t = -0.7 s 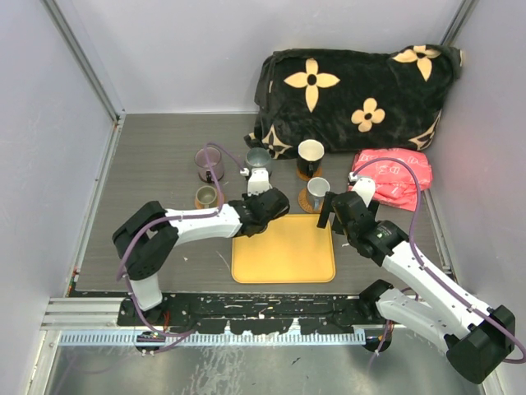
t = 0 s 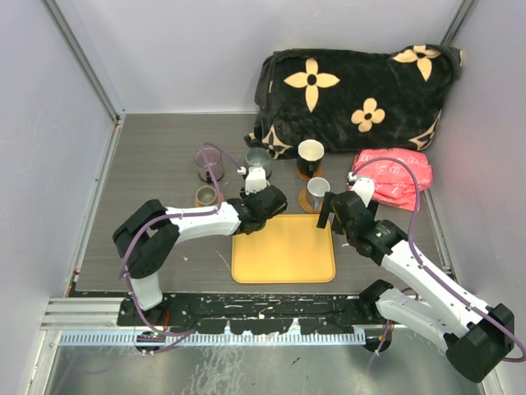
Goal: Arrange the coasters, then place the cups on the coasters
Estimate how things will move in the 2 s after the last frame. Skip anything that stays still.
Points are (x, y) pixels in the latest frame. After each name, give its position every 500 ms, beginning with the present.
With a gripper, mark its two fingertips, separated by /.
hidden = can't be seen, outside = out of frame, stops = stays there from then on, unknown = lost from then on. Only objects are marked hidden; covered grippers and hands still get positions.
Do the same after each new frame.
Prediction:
robot's left gripper: (255, 207)/(263, 206) (253, 207)/(265, 206) (242, 202)/(262, 201) (222, 192)/(254, 192) (193, 187)/(224, 184)
robot's right gripper: (324, 216)/(354, 221) (324, 216)/(353, 221) (321, 213)/(351, 218) (315, 204)/(345, 208) (322, 186)/(352, 193)

